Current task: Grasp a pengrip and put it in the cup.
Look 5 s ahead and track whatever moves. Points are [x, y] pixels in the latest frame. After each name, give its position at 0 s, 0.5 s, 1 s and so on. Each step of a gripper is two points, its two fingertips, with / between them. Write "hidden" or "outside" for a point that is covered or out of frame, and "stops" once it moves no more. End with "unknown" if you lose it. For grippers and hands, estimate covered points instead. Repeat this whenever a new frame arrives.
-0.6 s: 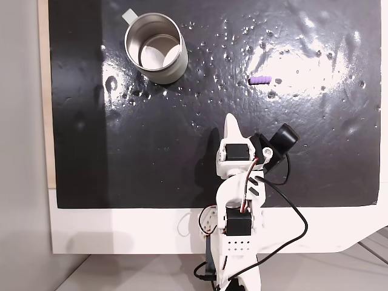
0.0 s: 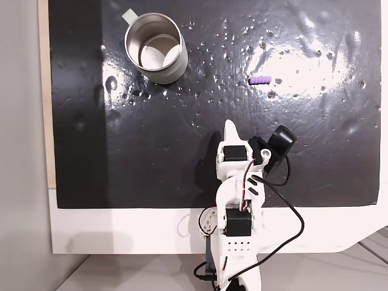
gripper: [241, 117]/[241, 117] [244, 113]/[243, 113] [269, 94]/[251, 92] [281, 78]/[263, 79] [276, 80]/[260, 81] [271, 83]/[256, 84] [270, 82]/[262, 83] [274, 75]/[273, 75] [288, 53]/[287, 53] [256, 43]/[255, 43] [183, 30]/[182, 31]

